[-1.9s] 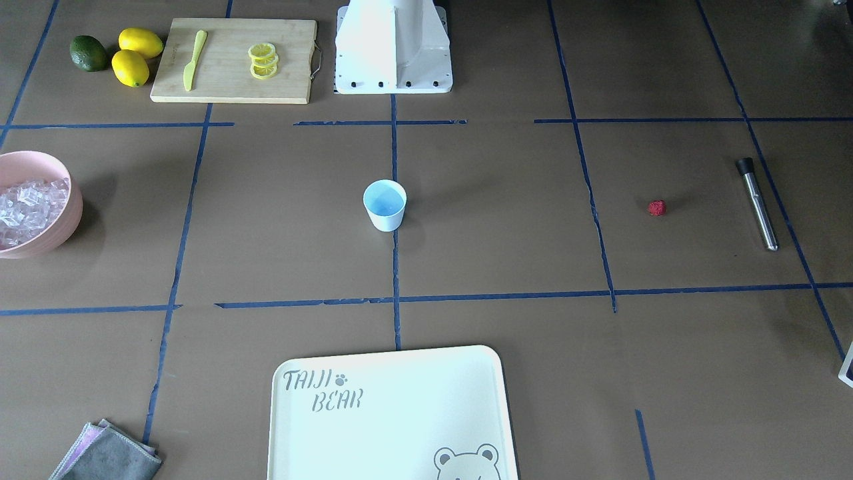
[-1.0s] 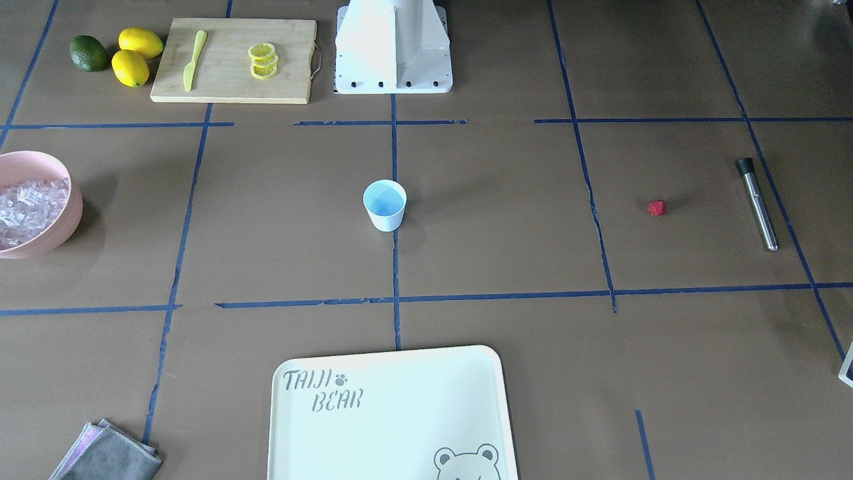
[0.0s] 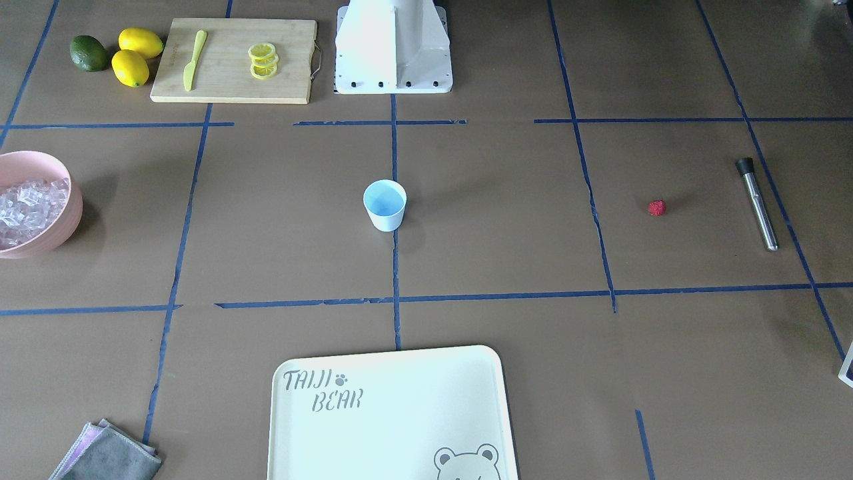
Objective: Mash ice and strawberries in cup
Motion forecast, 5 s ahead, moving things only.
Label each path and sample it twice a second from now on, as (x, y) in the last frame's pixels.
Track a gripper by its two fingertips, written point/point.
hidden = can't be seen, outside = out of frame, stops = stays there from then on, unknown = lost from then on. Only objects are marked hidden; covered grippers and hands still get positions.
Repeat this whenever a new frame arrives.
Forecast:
robot's right gripper: outside outside outside (7, 186)/outside (44, 188)/outside (60, 189)/(20, 189) (58, 189)/(19, 188) (57, 190)/(21, 189) (60, 191)/(25, 190) stops

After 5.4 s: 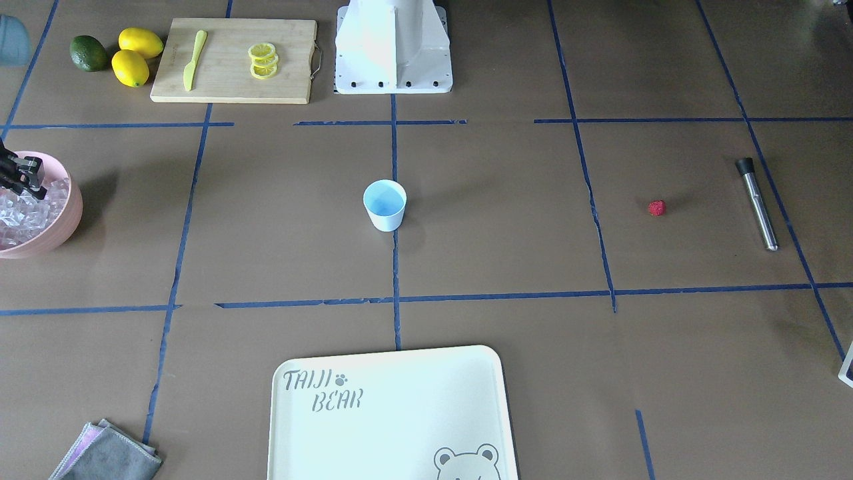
clear ice cube: (29, 196) (64, 187) (122, 183) (223, 188) (325, 193) (397, 197) (390, 199) hidden hidden hidden hidden
robot's right gripper: (50, 191)/(39, 191) (49, 172)/(37, 172) (161, 177)/(148, 177) (331, 169)/(318, 168) (411, 191)/(400, 189) (406, 195)/(394, 193) (397, 196)/(386, 194) (392, 197)/(381, 194) (404, 197)/(371, 189) (408, 194)/(366, 185) (409, 191)/(361, 181)

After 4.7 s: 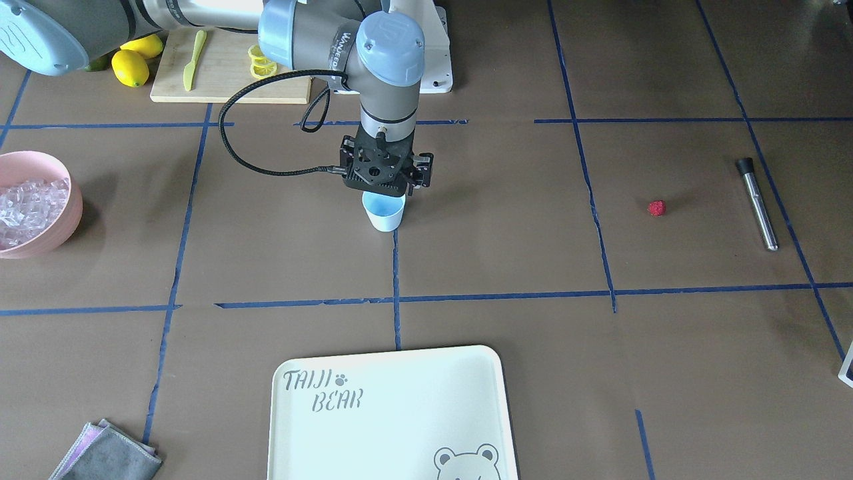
robot's right gripper: (408, 193)/(363, 183) (401, 191)/(353, 181) (274, 171)/(219, 168) (120, 158)/(62, 161) (30, 163)/outside (19, 181)/outside (23, 190)/outside (29, 193)/outside (31, 202)/outside stops

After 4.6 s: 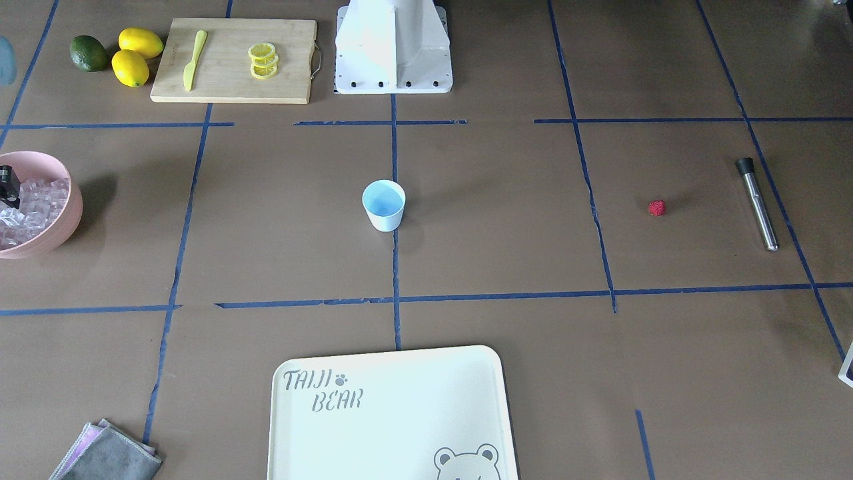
clear ice cube: (5, 208) (3, 196) (2, 184) (3, 172) (30, 164) (155, 176) (281, 188) (371, 196) (387, 197) stops
robot's right gripper: (27, 201)/outside (26, 200)/outside (19, 198)/(6, 200) (19, 161)/(4, 162) (100, 170)/(86, 172) (255, 178)/(242, 178) (355, 192)/(343, 192) (386, 200)/(374, 200) (395, 195)/(383, 195) (396, 193)/(384, 193) (407, 191)/(371, 192)

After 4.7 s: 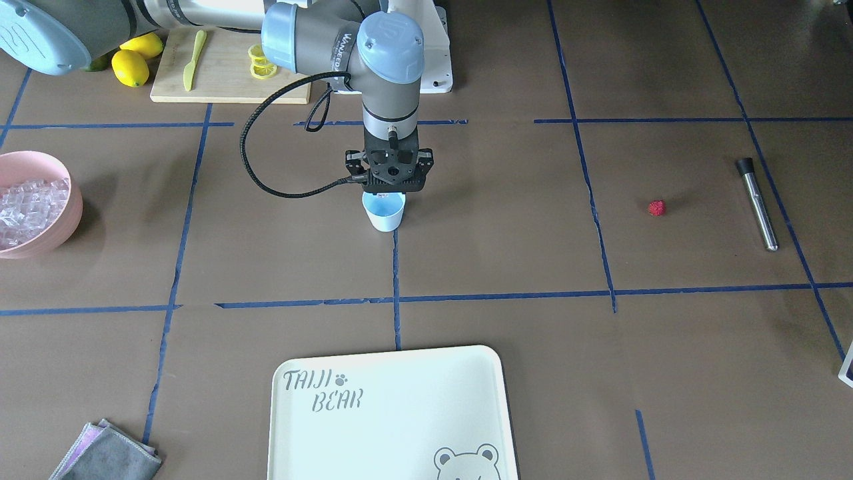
robot's right gripper: (402, 192)/(377, 193) (412, 189)/(366, 190) (416, 186)/(367, 187) (407, 192)/(357, 193) (325, 204)/(271, 204) (197, 181)/(139, 184) (105, 172)/(47, 177) (62, 184)/(5, 188) (51, 195)/(6, 197) (46, 199)/(2, 201) (46, 207)/(3, 210)

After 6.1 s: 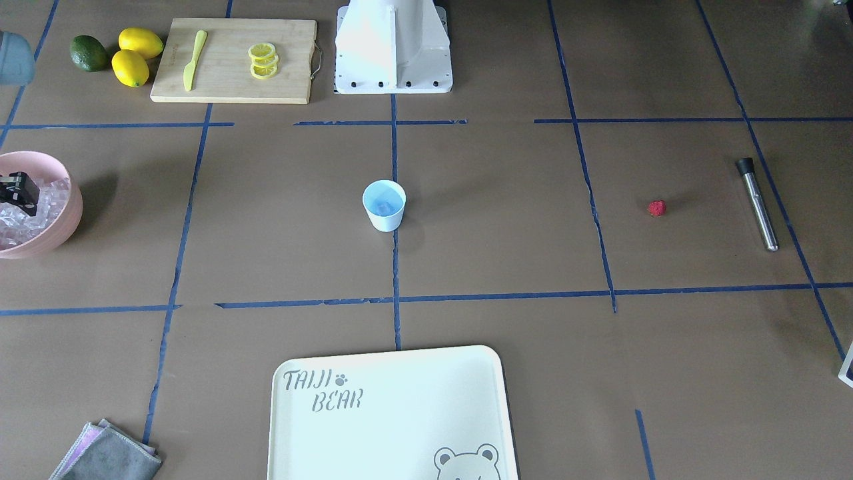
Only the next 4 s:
clear ice cube: (17, 215) hidden hidden hidden (80, 213) (144, 204) (259, 188) (330, 189) (381, 191)
robot's right gripper: (41, 208)/outside (39, 208)/outside (30, 210)/(12, 211) outside (28, 201)/(13, 202) (189, 199)/(175, 201) (321, 182)/(308, 183) (378, 187)/(366, 188) (389, 192)/(377, 192)

